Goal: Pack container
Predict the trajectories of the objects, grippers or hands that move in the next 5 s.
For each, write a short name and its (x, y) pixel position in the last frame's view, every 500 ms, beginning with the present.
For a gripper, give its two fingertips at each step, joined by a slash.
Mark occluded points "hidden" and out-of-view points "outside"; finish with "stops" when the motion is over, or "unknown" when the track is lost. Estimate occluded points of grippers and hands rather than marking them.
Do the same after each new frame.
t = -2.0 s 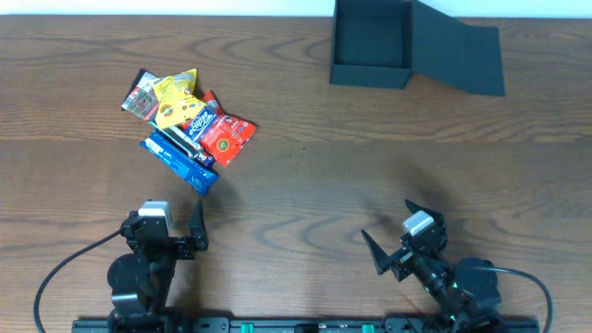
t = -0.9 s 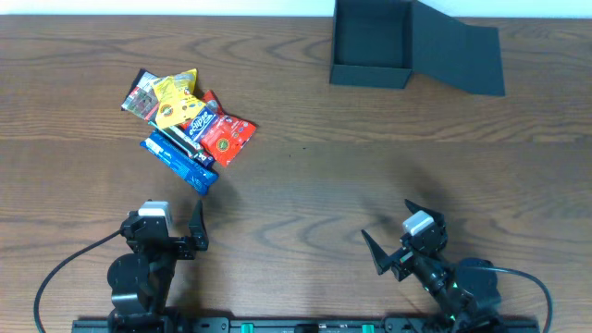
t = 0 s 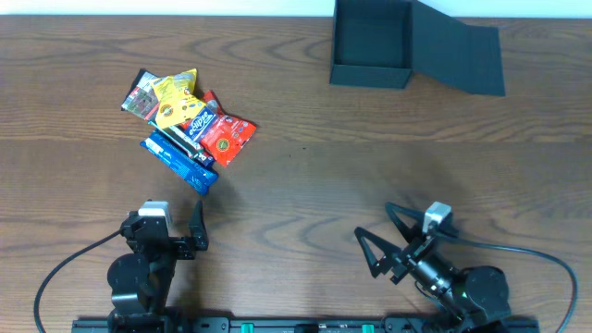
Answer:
dark box with hinged lid: (413, 46) (413, 46) (413, 46) (413, 46) (413, 44) (413, 44) (398, 44) (377, 61) (353, 106) (331, 116) (329, 118)
robot's right gripper: (359, 230)/(386, 206) (362, 181)/(389, 173) (343, 55)/(372, 44) (366, 13)/(387, 47) (374, 42)/(385, 79) (378, 64)/(381, 74) (378, 71)/(378, 73) (375, 113)/(375, 113) (382, 140)/(382, 140) (377, 142)/(377, 142) (376, 140)/(376, 140)

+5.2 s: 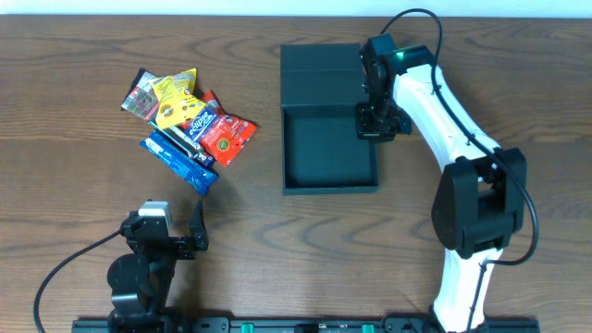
black and red snack packet: (153, 98) (153, 98) (153, 98) (153, 98) (153, 98) (153, 98) (153, 98) (153, 98) (154, 95) (165, 90) (160, 72)
yellow snack bag: (178, 98) (178, 98) (178, 98) (178, 98) (178, 98) (178, 98) (178, 98) (178, 98) (178, 97) (188, 93) (198, 86)
robot's left gripper: (151, 202)/(198, 203) (151, 202)/(198, 203) (151, 202)/(198, 203) (170, 205)/(209, 202) (177, 193)/(200, 186) (121, 148)/(164, 130) (74, 121)/(113, 104) (110, 125)/(136, 108) (135, 108)/(153, 88) (150, 99)/(155, 92) (141, 68)/(142, 67)
robot's right gripper: (375, 140)/(375, 140) (351, 138)/(394, 141) (364, 51)/(417, 60) (374, 47)/(430, 52) (374, 43)/(431, 46) outside (400, 9)/(462, 2) stops

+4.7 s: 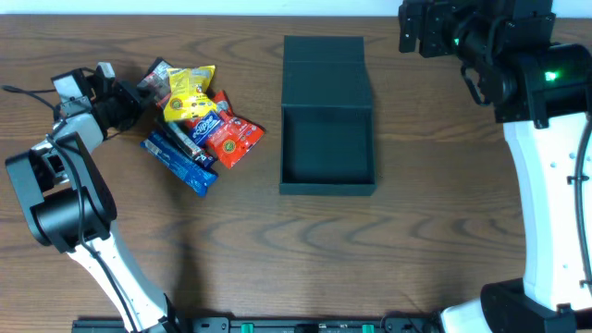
black and red snack packet: (166, 89) (156, 61) (174, 60) (236, 100) (298, 140) (324, 156) stops
yellow snack bag: (190, 93) (204, 82) (213, 75) stops
robot's left gripper: (152, 93)/(153, 92) (135, 62)/(135, 62) (164, 36)/(165, 36) (286, 89)/(287, 90) (313, 135)/(313, 135) (296, 136)/(311, 135) (295, 140)/(306, 140) (303, 151)/(304, 152) (299, 156)/(299, 157) (302, 165)/(302, 166) (306, 153)/(307, 153)
robot's right gripper: (403, 11)/(465, 4) (403, 11)/(465, 4) (406, 5)/outside (471, 4)/(537, 8) (479, 22)/(541, 29) (474, 29)/(536, 35) (471, 29)/(532, 35) (469, 34)/(530, 39) (467, 36)/(527, 40) (468, 33)/(528, 36) (465, 38)/(526, 39)

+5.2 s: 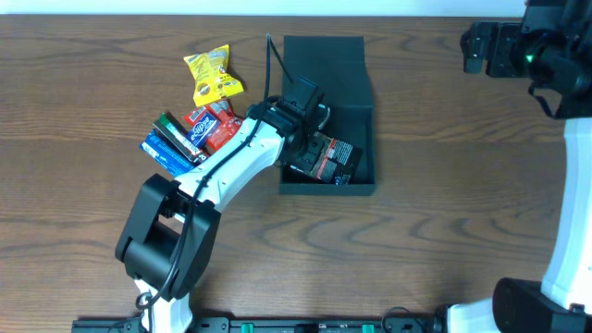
robot's left gripper: (304, 156)/(305, 156) (301, 146)/(301, 146) (302, 153)/(303, 153) (302, 157)/(302, 157) (319, 124)/(320, 124) (318, 134)/(318, 134) (315, 142)/(316, 142) (318, 145)/(319, 145) (320, 97)/(321, 97) (219, 42)/(222, 42) (195, 48)/(232, 43)
robot's right gripper: (463, 40)/(523, 40) (463, 40)/(522, 40) (463, 39)/(523, 39) (464, 34)/(525, 33) (470, 25)/(530, 24) stops

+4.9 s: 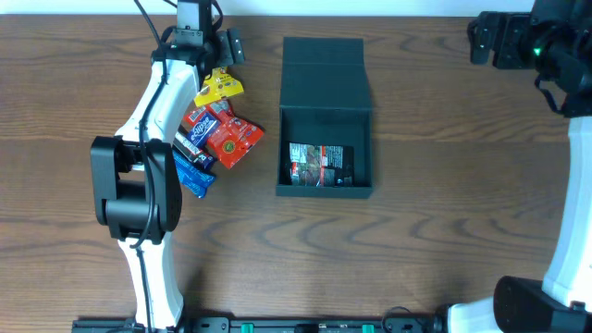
yellow snack bag: (213, 75) (213, 75) (215, 76) (215, 73) (249, 77) (293, 82) (337, 88) (340, 104) (342, 119) (345, 129) (346, 132)
robot's left gripper: (194, 50)/(233, 45) (199, 62)/(230, 60) (204, 70)/(223, 69) (209, 76)/(217, 76) (212, 64)/(213, 64) (268, 33)/(268, 34) (326, 91)/(326, 92) (329, 126)/(329, 127) (331, 132)/(330, 133) (338, 127)/(338, 128) (337, 128)/(337, 129)
robot's right gripper: (471, 27)/(531, 27) (471, 28)/(531, 28) (470, 31)/(529, 31) (469, 32)/(529, 32) (469, 32)/(529, 33) (471, 32)/(531, 33) (483, 35)/(547, 27) (488, 39)/(554, 29) stops

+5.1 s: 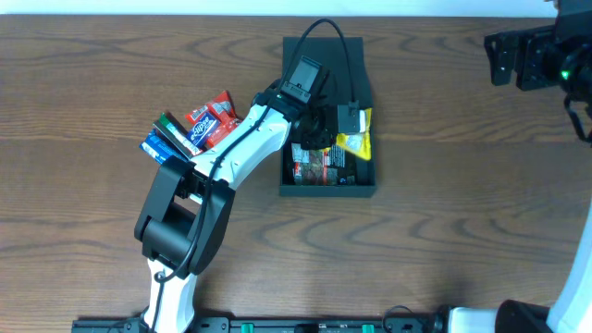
yellow snack bag: (346, 132) (342, 142) (342, 142) (342, 142) (340, 143) (332, 144) stops
robot's left gripper: (336, 126)/(336, 135) (336, 103)/(339, 140) (348, 117)/(349, 118) (347, 127)/(348, 128) (342, 135)/(342, 136) (337, 140)/(337, 140) (336, 135)/(336, 135) (319, 85)/(319, 85) (236, 109)/(237, 109) (230, 139)/(240, 137) (227, 135)/(246, 125)
robot's right gripper: (488, 40)/(554, 28) (488, 40)/(554, 28) (487, 41)/(553, 29) (484, 45)/(549, 34) (484, 45)/(549, 34) (484, 46)/(549, 33) (484, 46)/(549, 33) (485, 43)/(550, 30) (482, 39)/(546, 25) (479, 47)/(542, 33) (479, 47)/(542, 33)

